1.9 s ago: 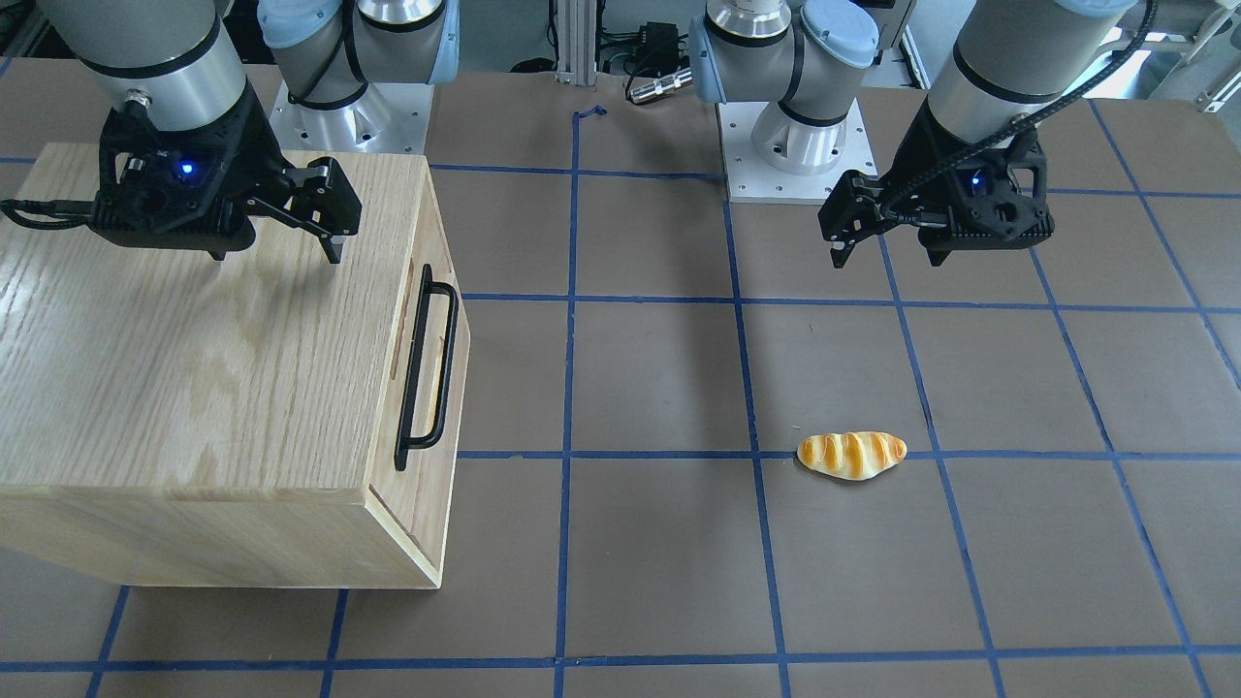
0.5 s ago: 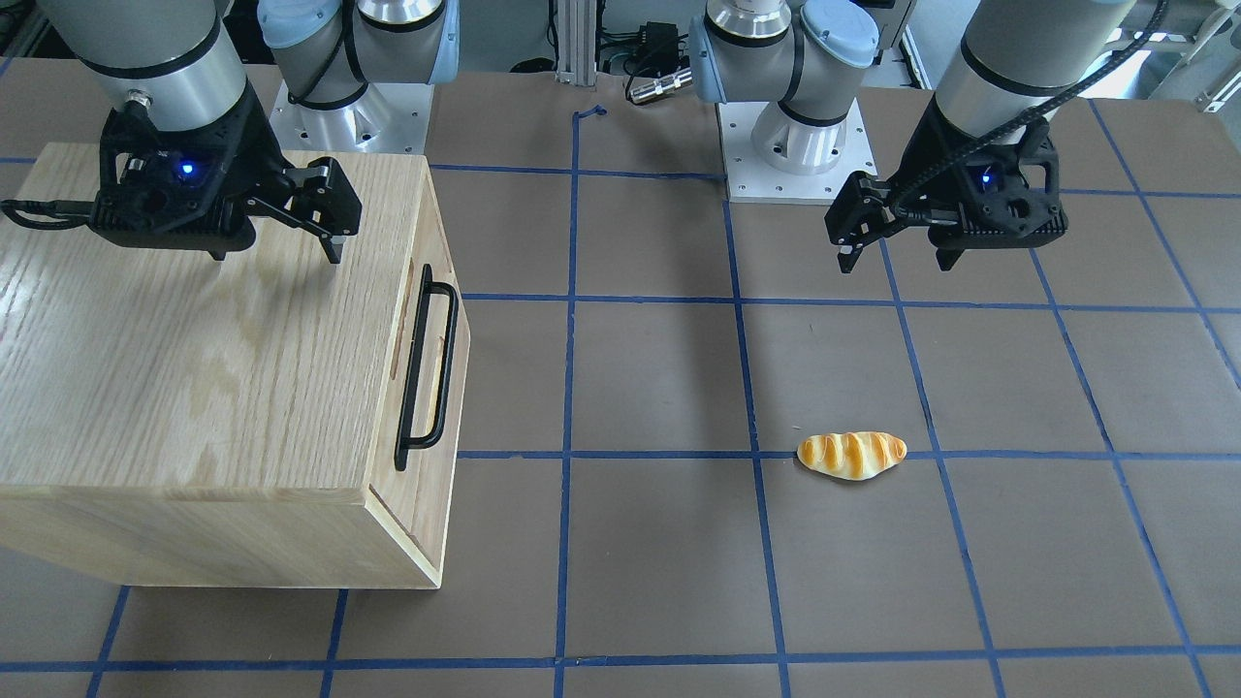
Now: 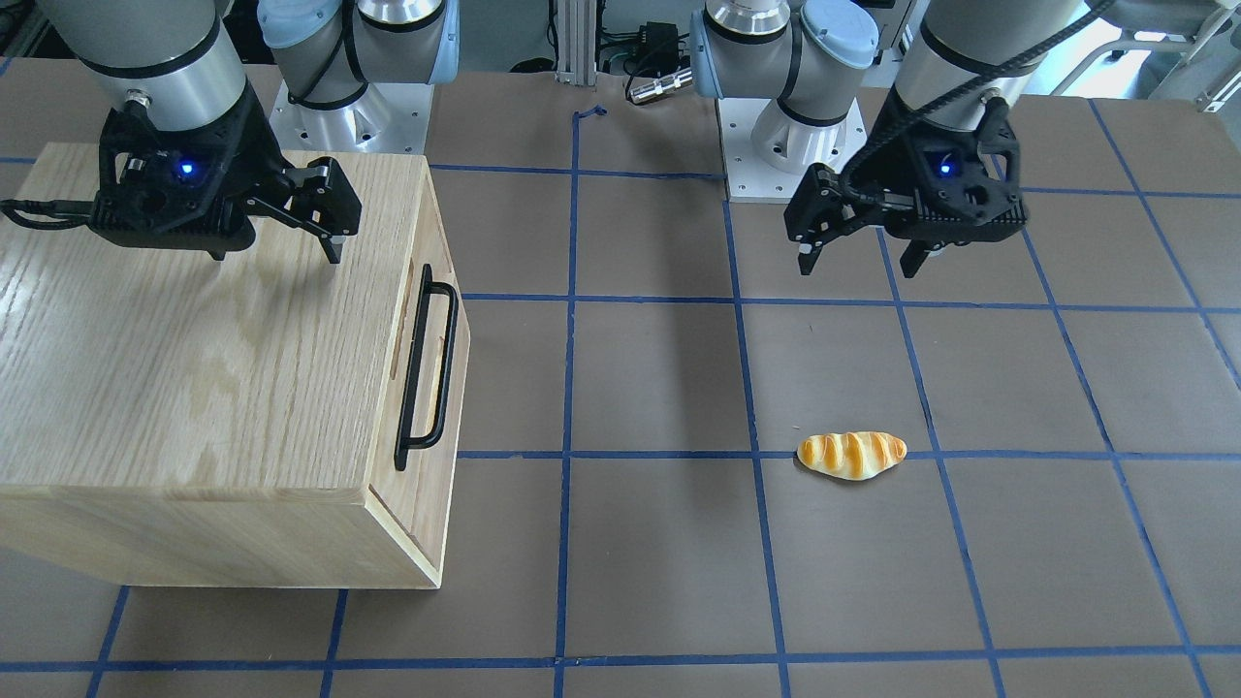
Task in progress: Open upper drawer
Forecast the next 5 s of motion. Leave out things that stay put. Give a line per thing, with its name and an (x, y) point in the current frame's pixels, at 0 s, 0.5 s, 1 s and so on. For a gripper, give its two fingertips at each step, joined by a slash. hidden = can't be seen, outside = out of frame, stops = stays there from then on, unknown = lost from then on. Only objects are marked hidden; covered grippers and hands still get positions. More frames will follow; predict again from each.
robot's left gripper: (874, 276)/(780, 273) (741, 310)/(648, 301) (629, 330)/(539, 325) (569, 342)/(481, 341) (540, 365)/(451, 363) (524, 366)/(437, 363) (521, 366)/(435, 364) (521, 368)/(435, 367) (516, 368)/(430, 368) (516, 372)/(430, 371) (528, 376)/(443, 376)

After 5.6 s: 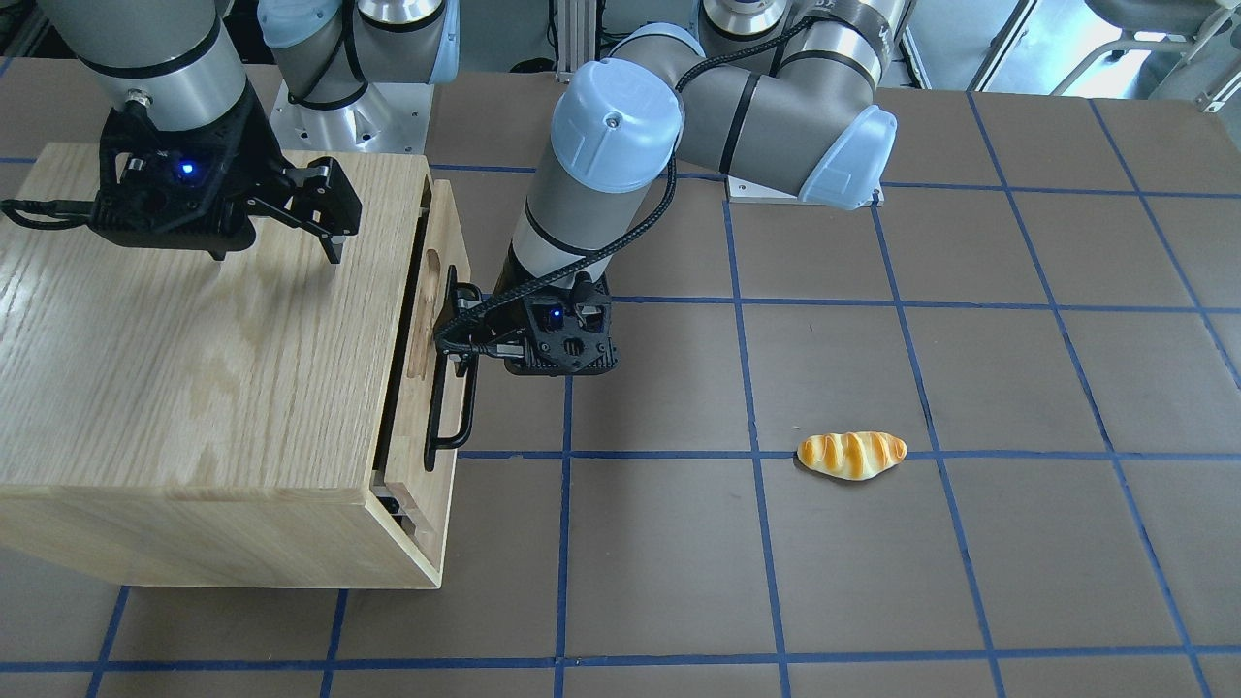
wooden drawer with black handle: (425, 361) (429, 361) (435, 361) (443, 361) (453, 361) (463, 361) (471, 361) (477, 361) (483, 361) stops
robot's left gripper: (545, 374)/(460, 376) (557, 374)/(472, 378) (573, 366)/(489, 371) (587, 367)/(504, 371) (609, 370)/(526, 377) (624, 372)/(542, 380) (640, 366)/(559, 375) (651, 363)/(571, 371) (657, 352)/(577, 360) (669, 340)/(588, 348) (708, 316)/(622, 324)

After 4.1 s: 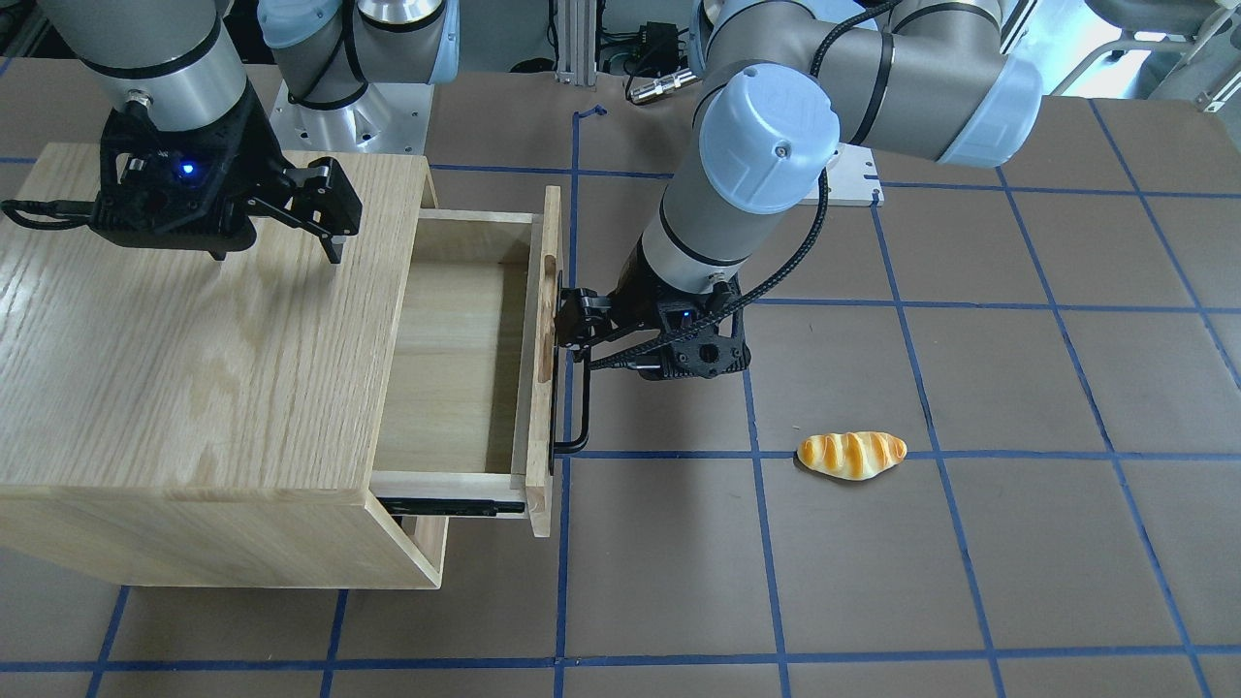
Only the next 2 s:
robot's left gripper: (658, 349)/(578, 358) (672, 337)/(590, 345) (727, 309)/(640, 319) (848, 270)/(756, 281) (959, 253)/(865, 260)

